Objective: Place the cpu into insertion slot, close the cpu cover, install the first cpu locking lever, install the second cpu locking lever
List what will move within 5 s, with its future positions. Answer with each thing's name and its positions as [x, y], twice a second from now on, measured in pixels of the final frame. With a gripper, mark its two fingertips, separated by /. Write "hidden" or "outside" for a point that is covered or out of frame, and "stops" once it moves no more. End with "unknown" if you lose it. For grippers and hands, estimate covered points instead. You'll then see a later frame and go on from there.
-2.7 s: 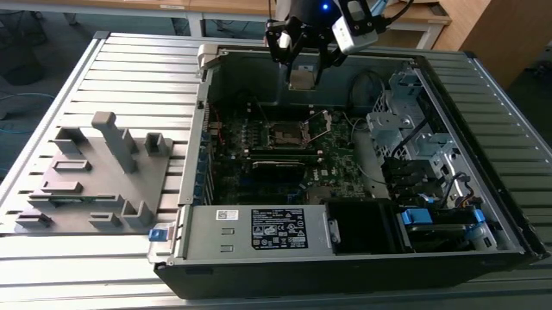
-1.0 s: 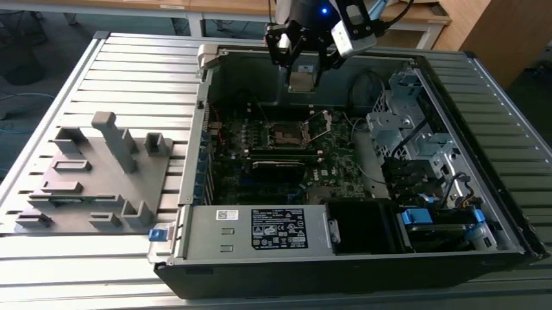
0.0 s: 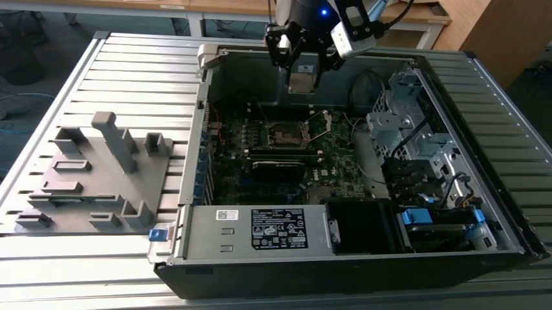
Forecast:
square silver cpu: [301, 83] [301, 83] [301, 83] [301, 84] [300, 85] [300, 89] [299, 92] [299, 96] [298, 99] [297, 102] [297, 105]
gripper: [312, 86]/[288, 85] [312, 86]/[288, 85] [312, 87]/[288, 86] [312, 87]/[288, 86] [312, 88]/[288, 87] [312, 90]/[288, 89] [311, 93]/[287, 92] [310, 97]/[287, 96] [309, 100]/[287, 99] [309, 104]/[286, 103] [308, 107]/[286, 106]

